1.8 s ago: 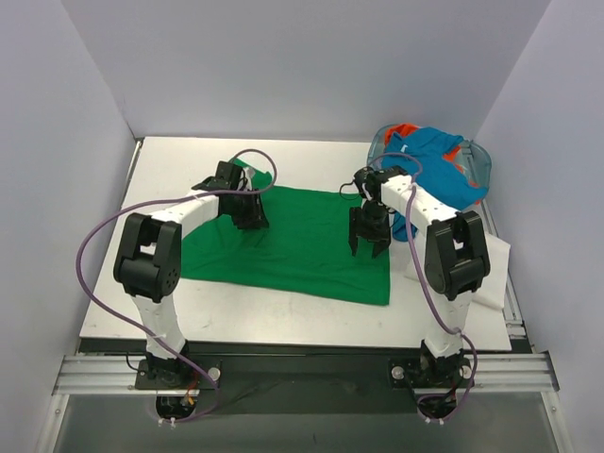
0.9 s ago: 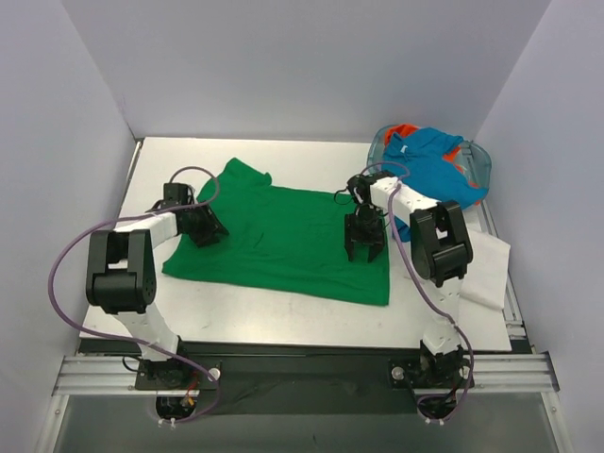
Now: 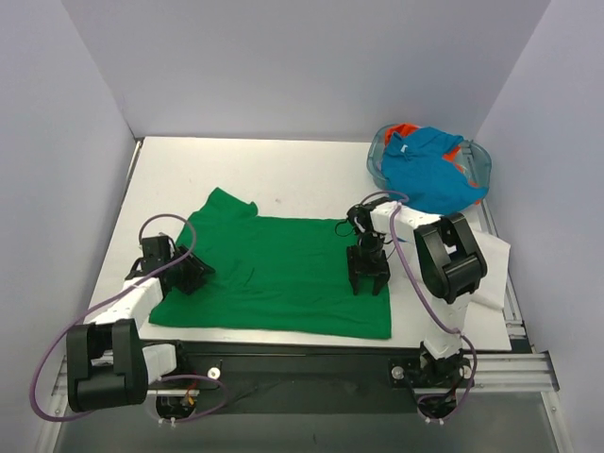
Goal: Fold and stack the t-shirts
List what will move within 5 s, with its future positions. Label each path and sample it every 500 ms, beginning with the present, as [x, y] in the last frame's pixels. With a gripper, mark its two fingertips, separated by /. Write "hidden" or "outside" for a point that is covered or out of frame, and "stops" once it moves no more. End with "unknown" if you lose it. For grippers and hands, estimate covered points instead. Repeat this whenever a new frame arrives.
green t-shirt: [270, 273] [270, 277] [270, 279] [271, 279] [271, 279] [271, 279] [271, 279] [272, 279] [274, 273] [275, 258] [277, 257]
robot's left gripper: [204, 281]/[213, 270] [195, 288]/[206, 275] [187, 249]/[200, 238] [188, 225]/[201, 215] [193, 209]/[205, 202] [199, 193]/[211, 188] [205, 199]/[216, 195] [213, 199]/[216, 198] [218, 194]/[218, 194] [224, 166]/[224, 166] [220, 186]/[220, 186]
robot's right gripper: [356, 293]/[374, 293] [354, 290]/[373, 290] [361, 226]/[378, 228] [360, 225]/[373, 227] [360, 224]/[369, 225] [362, 225]/[367, 225] [362, 225]/[367, 225] [362, 225]/[367, 225] [365, 222]/[369, 223] [367, 199]/[371, 200] [375, 215]/[378, 215]

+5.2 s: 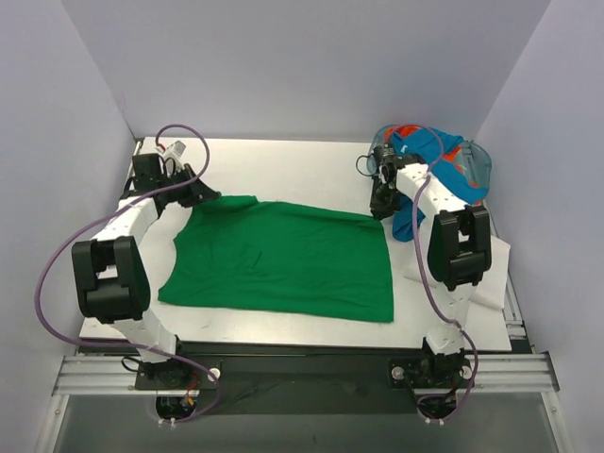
green t-shirt: [278, 259] [280, 270] [281, 275] stops
robot's left gripper: [217, 195]/[217, 195] [202, 215]/[202, 215] [193, 232]/[193, 232] [192, 251]/[192, 251] [191, 270]/[199, 265] [198, 263]/[209, 257] [226, 243]/[237, 238] [229, 247]/[241, 243] [238, 246]/[238, 246] [239, 250]/[239, 250] [243, 273]/[246, 271]
robot's right gripper: [377, 218]/[381, 218] [377, 238]/[381, 239] [380, 255]/[384, 256] [378, 271]/[398, 272] [362, 253]/[382, 254] [358, 253]/[377, 254] [354, 252]/[374, 252] [351, 253]/[371, 253] [351, 253]/[370, 253] [352, 258]/[371, 258] [351, 263]/[369, 262]

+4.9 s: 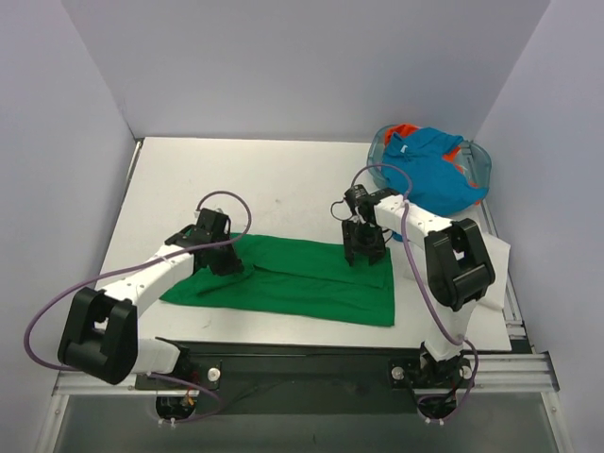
green t-shirt: [281, 277] [281, 277] [281, 277] [281, 277] [281, 277] [282, 272] [285, 258] [284, 249] [281, 243] stops
robot's left gripper: [240, 269]/[242, 268] [239, 269]/[243, 267] [228, 267]/[232, 265] [230, 283]/[234, 282] [234, 282]/[236, 280] [218, 286]/[221, 285] [219, 240]/[222, 239] [235, 207]/[237, 206] [252, 189]/[254, 188] [263, 185]/[270, 183] [252, 217]/[260, 215]
robot's right gripper: [351, 264]/[370, 263] [350, 264]/[368, 263] [348, 264]/[366, 263] [346, 264]/[364, 263] [345, 264]/[363, 264] [349, 264]/[366, 263] [346, 270]/[364, 270] [317, 294]/[336, 293] [291, 299]/[310, 298] [291, 303]/[312, 300] [319, 319]/[339, 315]

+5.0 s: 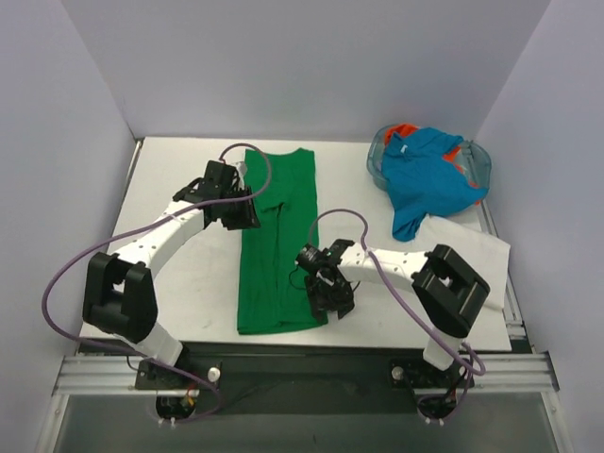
green t-shirt: [280, 243] [280, 243] [280, 243] [280, 243] [283, 250] [287, 258] [288, 252] [289, 243] [289, 235] [290, 229] [291, 226]
robot's left gripper: [251, 226]/[259, 224] [231, 298]/[239, 295] [234, 325]/[244, 321] [240, 328]/[243, 327] [241, 327]/[241, 327] [237, 333]/[237, 333] [243, 318]/[243, 318] [252, 292]/[252, 292] [254, 266]/[254, 266] [256, 241]/[256, 241] [257, 233]/[257, 233]
robot's right gripper: [320, 319]/[339, 316] [323, 321]/[334, 319] [320, 324]/[329, 322] [319, 326]/[324, 325] [320, 333]/[324, 332] [324, 348]/[328, 347] [323, 325]/[327, 324] [327, 298]/[331, 298] [326, 273]/[330, 272] [328, 251]/[332, 251] [330, 237]/[333, 237]

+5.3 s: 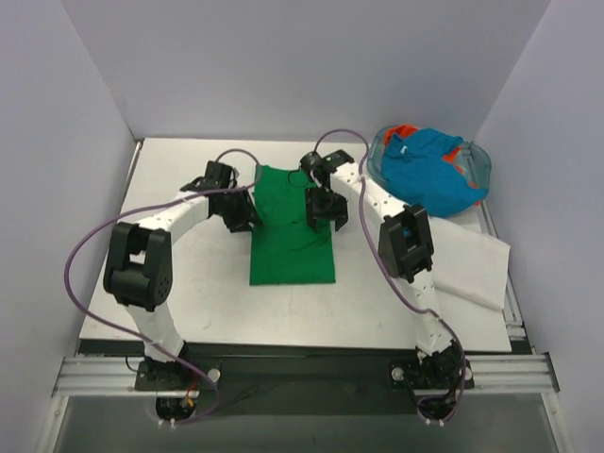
green t-shirt: [292, 226] [292, 226] [292, 226] [292, 226] [292, 226] [291, 226] [291, 227] [292, 236] [290, 257] [288, 271] [293, 264]
robot's left gripper: [252, 228]/[262, 223] [244, 249]/[254, 244] [239, 280]/[250, 275] [238, 282]/[251, 276] [245, 287]/[257, 282] [255, 282]/[255, 282] [249, 280]/[249, 280] [245, 281]/[245, 281] [235, 303]/[235, 303] [230, 307]/[230, 307] [241, 279]/[241, 279]
robot's right gripper: [318, 229]/[337, 228] [328, 247]/[349, 247] [329, 277]/[343, 278] [331, 279]/[336, 279] [330, 280]/[334, 280] [329, 280]/[333, 281] [331, 281]/[335, 282] [331, 284]/[335, 284] [335, 305]/[340, 305] [335, 313]/[340, 313] [341, 279]/[346, 279]

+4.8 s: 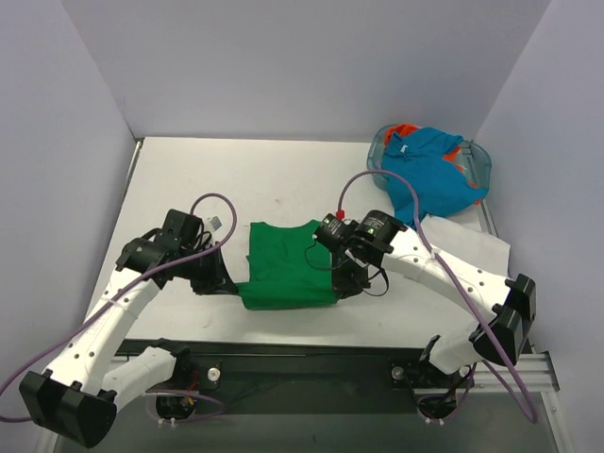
green t-shirt: [291, 266] [296, 261] [298, 253] [294, 244] [288, 237] [288, 237] [289, 237] [293, 243] [297, 256] [302, 270] [306, 280]
robot's left gripper: [236, 291]/[236, 291] [247, 263]/[247, 263] [251, 243]/[251, 243] [246, 232]/[246, 232] [222, 210]/[235, 201] [234, 237]/[247, 227] [250, 251]/[264, 243] [257, 257]/[263, 255] [259, 280]/[266, 278] [254, 286]/[269, 283] [258, 276]/[270, 272]
robot's right gripper: [339, 294]/[344, 295] [343, 254]/[347, 254] [340, 228]/[345, 228] [334, 215]/[338, 215] [302, 193]/[333, 198] [307, 217]/[337, 221] [314, 230]/[338, 234] [321, 251]/[332, 253] [334, 290]/[341, 291] [333, 293]/[365, 298] [329, 274]/[356, 283]

